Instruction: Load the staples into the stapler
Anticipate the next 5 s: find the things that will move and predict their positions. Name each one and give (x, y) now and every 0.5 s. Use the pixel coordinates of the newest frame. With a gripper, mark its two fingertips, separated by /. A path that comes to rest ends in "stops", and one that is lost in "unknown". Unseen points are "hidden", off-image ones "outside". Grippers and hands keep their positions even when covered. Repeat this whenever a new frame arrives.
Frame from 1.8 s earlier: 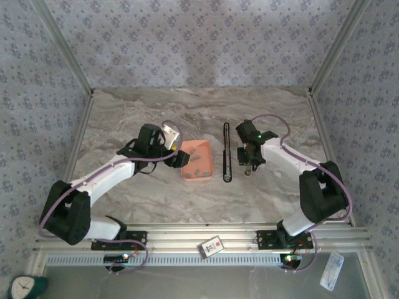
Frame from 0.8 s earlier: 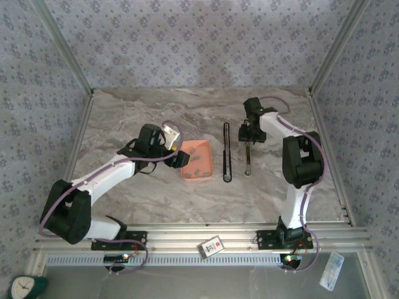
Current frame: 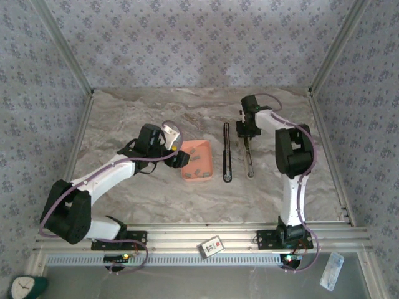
beige stapler: (247, 153) (244, 165) (237, 172) (228, 178) (220, 184) (218, 185) (217, 186) (210, 187) (199, 188) (194, 189) (193, 189)
robot's left gripper: (176, 149)/(189, 157) (177, 146)/(189, 153) (175, 141)/(188, 149) (179, 157)/(188, 171) (188, 165)/(192, 182) (192, 172)/(194, 185) (193, 176)/(194, 184) (187, 181)/(188, 186) (176, 182)/(177, 187) (170, 182)/(171, 187) (169, 180)/(170, 185)
robot's right gripper: (242, 135)/(246, 134) (236, 148)/(240, 147) (221, 161)/(224, 157) (209, 175)/(210, 171) (203, 182)/(203, 178) (201, 185)/(201, 181) (199, 186)/(199, 181) (200, 187)/(201, 176) (202, 181)/(208, 174) (211, 182)/(219, 181) (211, 186)/(217, 187)

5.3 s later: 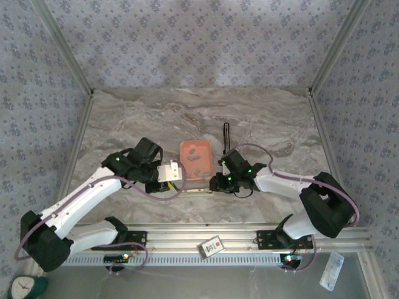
beige stapler: (192, 189) (192, 189) (191, 188) (191, 189) (194, 190) (195, 191) (198, 192) stops
robot's left gripper: (169, 181)/(170, 186) (170, 180)/(171, 185) (181, 178)/(182, 183) (199, 178)/(200, 183) (206, 182)/(207, 186) (209, 184)/(210, 189) (212, 184)/(213, 193) (203, 183)/(204, 196) (199, 186)/(200, 197) (199, 187)/(200, 198) (200, 189)/(200, 193)
robot's right gripper: (211, 188)/(216, 189) (208, 189)/(213, 190) (207, 189)/(211, 190) (207, 189)/(210, 189) (208, 188)/(212, 189) (215, 189)/(220, 191) (222, 188)/(228, 191) (215, 187)/(223, 190) (212, 187)/(220, 190) (211, 188)/(216, 190) (215, 184)/(224, 186)

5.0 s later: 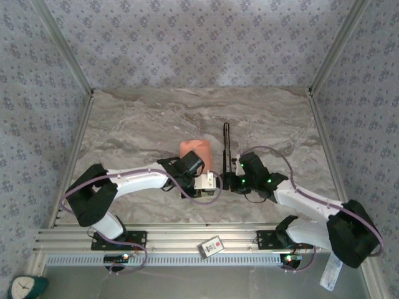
beige stapler: (199, 192) (195, 182) (156, 157) (151, 159) (147, 161) (147, 161) (147, 161) (147, 161) (147, 161) (147, 161) hidden
black stapler: (227, 153) (227, 153) (227, 153) (227, 153) (227, 153) (227, 153) (228, 153) (234, 158) (234, 166) (228, 179) (224, 186)
robot's left gripper: (200, 189)/(200, 193) (195, 174)/(197, 179) (153, 148)/(158, 148) (140, 155)/(145, 154) (143, 158)/(147, 157) (141, 154)/(150, 152) (137, 145)/(147, 143) (137, 140)/(149, 138) (158, 145)/(172, 148) (179, 150)/(187, 162) (190, 164)/(194, 180)
robot's right gripper: (216, 184)/(224, 186) (225, 177)/(234, 180) (228, 159)/(239, 160) (228, 148)/(240, 149) (224, 139)/(235, 139) (223, 134)/(233, 134) (224, 131)/(230, 130) (227, 132)/(231, 132) (223, 140)/(227, 138) (204, 161)/(206, 158) (200, 179)/(200, 174)

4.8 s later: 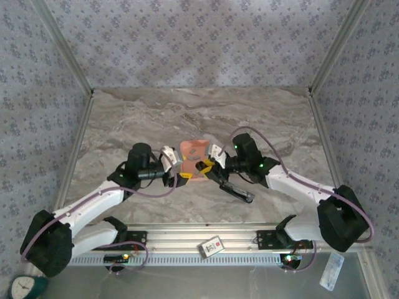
black stapler: (225, 184) (223, 188) (221, 188) (220, 189) (218, 192) (217, 191) (216, 192) (213, 193) (207, 195) (197, 193) (198, 194)
robot's left gripper: (186, 159)/(192, 174) (192, 169)/(193, 184) (195, 174)/(195, 184) (195, 179)/(195, 181) (194, 182)/(194, 184) (193, 178)/(193, 186) (195, 176)/(195, 187) (196, 180)/(196, 185) (186, 184)/(186, 189) (176, 183)/(177, 188) (181, 183)/(181, 189)
robot's right gripper: (201, 171)/(202, 167) (199, 183)/(198, 177) (197, 185)/(196, 179) (197, 185)/(196, 178) (201, 189)/(201, 179) (200, 188)/(200, 185) (200, 188)/(200, 184) (200, 188)/(200, 183) (205, 181)/(207, 174) (216, 189)/(222, 188) (215, 192)/(219, 194)

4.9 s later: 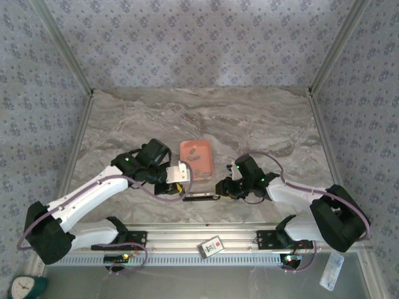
black stapler: (198, 194) (199, 194) (199, 194) (199, 193) (202, 193) (203, 192) (203, 193) (202, 194) (202, 194) (200, 191) (173, 158)
robot's left gripper: (180, 183)/(180, 189) (182, 182)/(183, 187) (197, 181)/(197, 186) (211, 185)/(212, 190) (215, 184)/(216, 189) (216, 184)/(217, 192) (208, 186)/(209, 197) (207, 188)/(207, 196) (206, 191)/(206, 196) (203, 185)/(205, 190) (172, 149)/(177, 150)
robot's right gripper: (215, 192)/(220, 194) (216, 193)/(218, 194) (214, 192)/(217, 193) (214, 191)/(216, 192) (220, 189)/(225, 192) (225, 188)/(231, 192) (218, 185)/(225, 189) (217, 190)/(222, 193) (219, 187)/(227, 190) (227, 181)/(234, 184) (227, 180)/(235, 184)

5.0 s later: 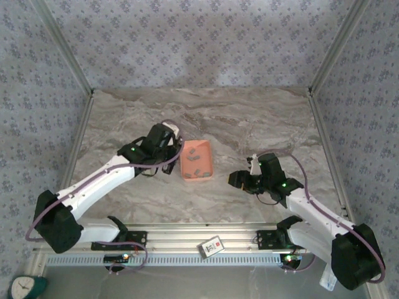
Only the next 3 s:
black stapler: (173, 158) (169, 160) (165, 162) stops
robot's left gripper: (172, 149)/(177, 151) (157, 155)/(162, 155) (160, 157)/(165, 156) (155, 152)/(172, 150) (115, 137)/(139, 132) (101, 161)/(124, 155) (111, 146)/(133, 144)
robot's right gripper: (227, 180)/(235, 184) (227, 181)/(235, 184) (227, 181)/(235, 184) (228, 180)/(236, 183) (246, 152)/(265, 157) (268, 147)/(288, 150) (265, 145)/(286, 146)

